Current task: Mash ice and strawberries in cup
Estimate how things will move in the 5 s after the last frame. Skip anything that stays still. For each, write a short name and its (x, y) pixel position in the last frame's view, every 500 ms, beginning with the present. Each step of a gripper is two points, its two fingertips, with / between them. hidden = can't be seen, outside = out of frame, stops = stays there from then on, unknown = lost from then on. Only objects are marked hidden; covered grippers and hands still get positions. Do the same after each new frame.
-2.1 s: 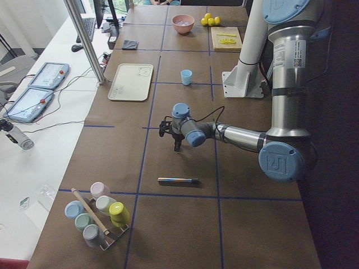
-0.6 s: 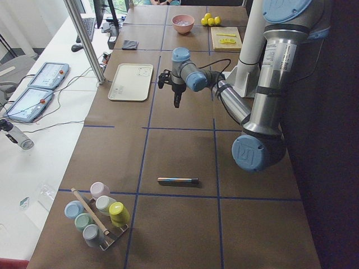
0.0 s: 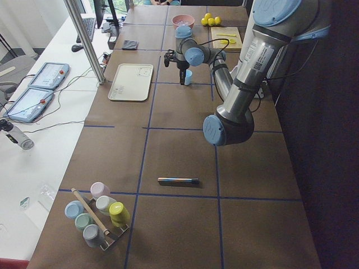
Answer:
robot's left gripper: (182, 86)/(183, 82) (189, 76)/(189, 72) (187, 71)/(187, 68) (190, 70)/(189, 66) (190, 68)/(189, 65) (190, 70)/(189, 63) (188, 73)/(188, 64) (177, 90)/(179, 81) (158, 122)/(164, 110) (155, 159)/(162, 143) (161, 173)/(165, 156)

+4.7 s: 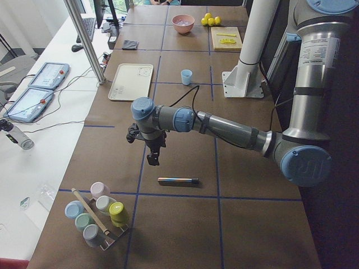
metal muddler with black tip: (178, 181) (178, 181) (178, 181) (178, 181) (178, 181) (178, 181) (170, 153) (164, 124) (162, 95) (161, 69) (169, 65)
robot's left gripper: (159, 166)/(165, 150) (159, 180)/(162, 163) (161, 187)/(163, 171) (166, 188)/(168, 172) (167, 187)/(170, 172) (168, 182)/(169, 177) (162, 164)/(163, 159) (151, 119)/(154, 115) (147, 82)/(151, 79) (153, 57)/(157, 56) (167, 43)/(172, 42)

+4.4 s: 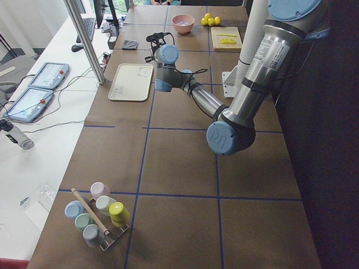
metal muddler with black tip: (160, 69) (168, 66) (175, 63) (182, 60) (184, 61) (185, 62) (186, 63) (186, 64) (184, 63) (181, 61) (178, 59)
robot's left gripper: (152, 59)/(156, 57) (165, 43)/(170, 43) (175, 47)/(179, 46) (179, 51)/(183, 50) (183, 51)/(187, 50) (183, 53)/(187, 52) (183, 57)/(187, 56) (183, 55)/(187, 54) (182, 48)/(186, 47) (179, 48)/(183, 46) (175, 49)/(178, 48)

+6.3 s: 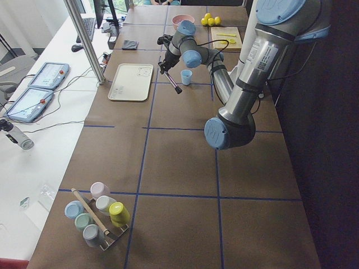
metal muddler with black tip: (171, 78) (168, 100) (165, 122) (169, 142) (169, 158) (169, 167) (173, 170) (176, 173) (176, 177) (176, 180) (176, 180)
robot's left gripper: (162, 73)/(165, 72) (154, 90)/(157, 87) (151, 121)/(153, 117) (159, 146)/(160, 142) (157, 164)/(158, 159) (157, 173)/(158, 168) (164, 174)/(165, 169) (166, 176)/(166, 171) (165, 180)/(166, 175) (165, 183)/(167, 175) (163, 184)/(166, 169)

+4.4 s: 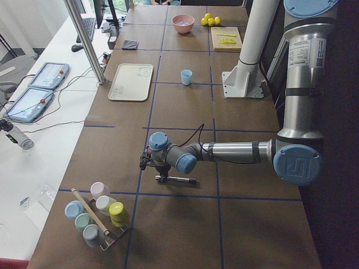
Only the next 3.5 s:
robot's left gripper: (165, 182)/(167, 176) (163, 184)/(167, 169) (160, 183)/(164, 167) (155, 190)/(161, 172) (153, 203)/(158, 182) (155, 205)/(159, 183) (160, 206)/(163, 184) (161, 207)/(165, 185)

